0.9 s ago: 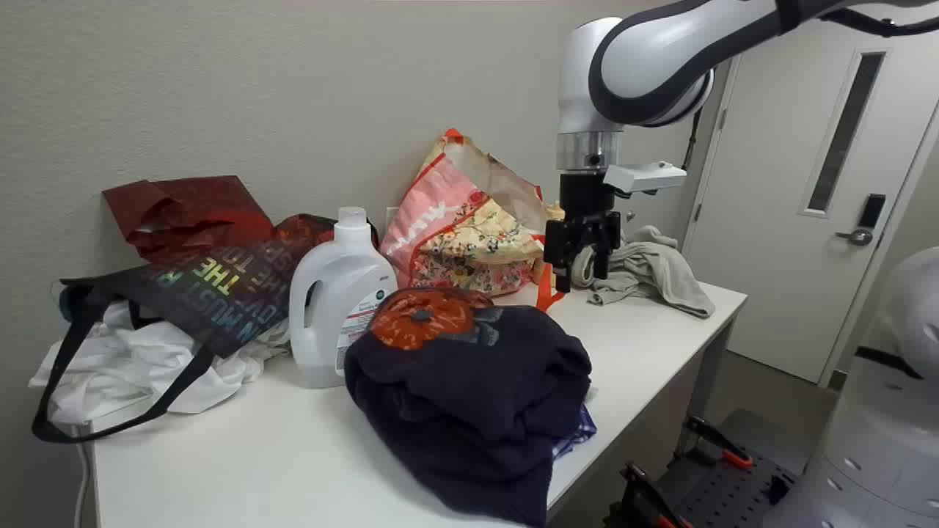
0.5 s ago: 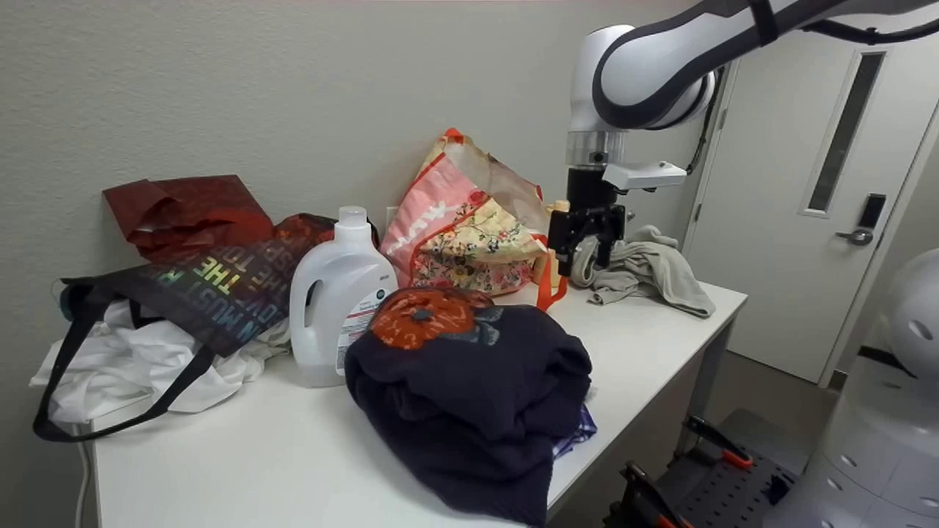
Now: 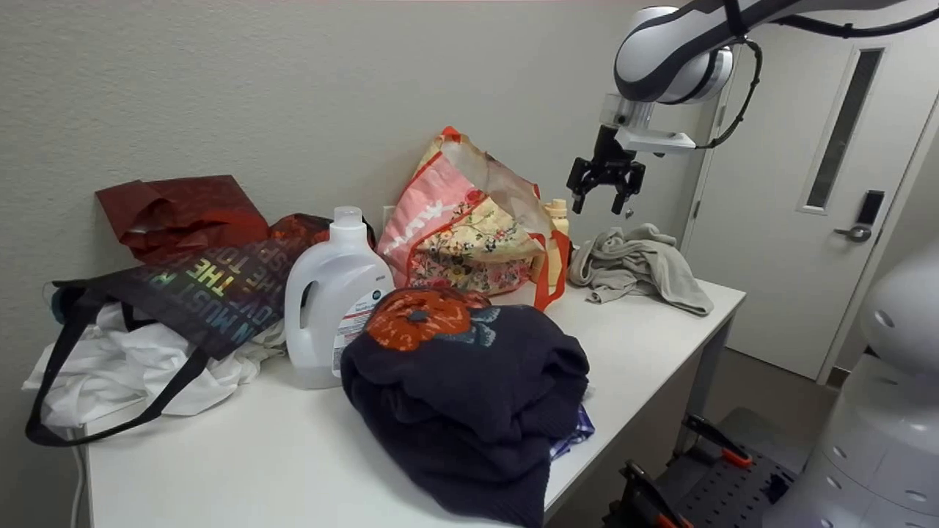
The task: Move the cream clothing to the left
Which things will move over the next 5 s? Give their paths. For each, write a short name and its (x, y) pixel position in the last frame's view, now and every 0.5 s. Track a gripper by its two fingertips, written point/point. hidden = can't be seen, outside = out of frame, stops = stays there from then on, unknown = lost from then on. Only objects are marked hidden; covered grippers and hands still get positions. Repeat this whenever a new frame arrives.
cream clothing: (647, 270) (647, 270) (647, 270) (647, 270) (647, 270) (648, 272) (648, 274) (644, 266) (644, 235) (650, 185) (643, 135)
gripper: (613, 214)/(578, 214) (610, 220)/(574, 219) (615, 221)/(582, 218) (618, 216)/(588, 213) (640, 231)/(610, 227) (655, 252)/(625, 249) (646, 265)/(630, 264) (643, 251)/(639, 250) (662, 195)/(657, 194) (666, 121)/(661, 119) (665, 46)/(661, 43)

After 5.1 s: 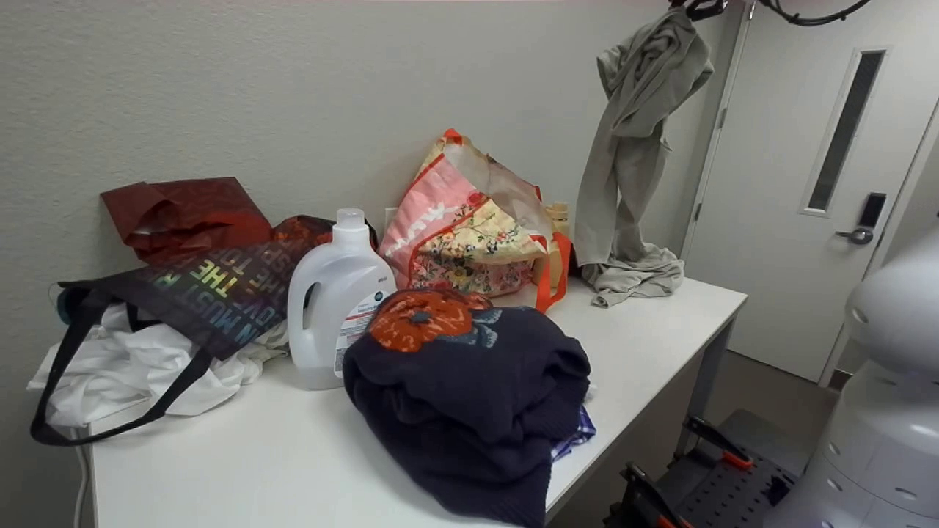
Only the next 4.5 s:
cream clothing: (641, 122) (653, 74) (627, 93) (585, 123) (588, 182) (599, 230) (614, 272) (615, 294) (605, 302) (600, 307)
gripper: (669, 25)/(665, 21) outside outside (593, 8)/(589, 2) (588, 94)/(583, 90) (637, 138)/(631, 136) (646, 214)/(640, 213) (627, 250)/(622, 248) (622, 257)/(609, 251) (646, 232)/(611, 222)

